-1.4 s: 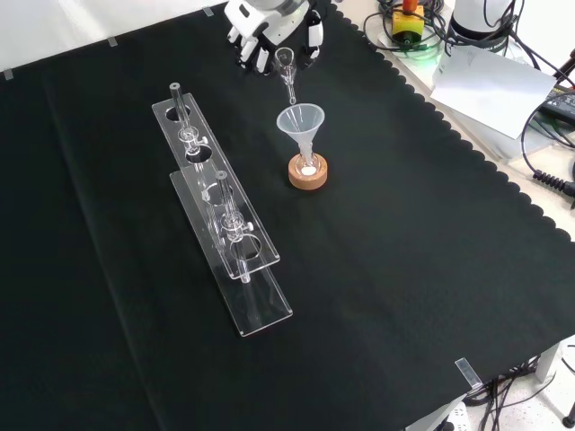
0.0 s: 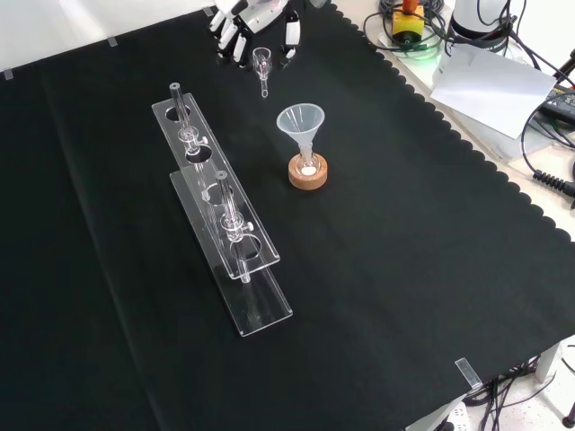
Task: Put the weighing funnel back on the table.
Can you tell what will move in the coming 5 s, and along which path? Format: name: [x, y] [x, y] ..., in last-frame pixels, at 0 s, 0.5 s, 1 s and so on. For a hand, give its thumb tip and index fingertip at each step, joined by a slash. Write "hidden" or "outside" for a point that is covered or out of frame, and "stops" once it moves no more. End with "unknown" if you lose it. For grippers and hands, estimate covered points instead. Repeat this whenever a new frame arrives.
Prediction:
glass weighing funnel: [262, 68] [253, 81] [244, 94] [234, 107] [230, 118] [226, 125] [223, 128] [223, 130] stops
five-fingered robot hand: [281, 66]/[248, 67] [270, 79]/[239, 79] [259, 93]/[230, 91] [251, 105]/[220, 104] [245, 116]/[216, 116] [241, 123]/[212, 124] [238, 127]/[210, 128] [237, 128]/[209, 129] stops

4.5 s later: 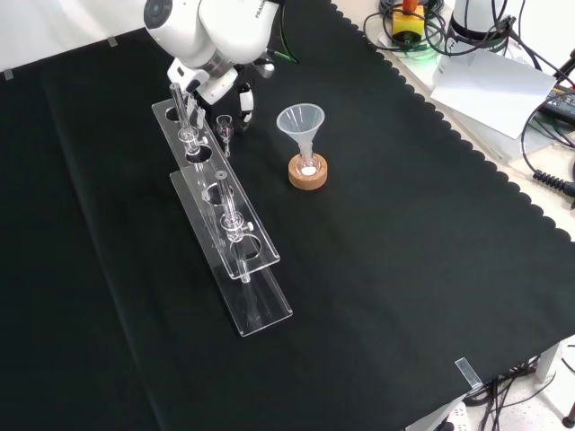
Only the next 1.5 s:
five-fingered robot hand: [239, 131]/[211, 131] [240, 131]/[210, 131] [245, 122]/[204, 119] [247, 116]/[199, 111]

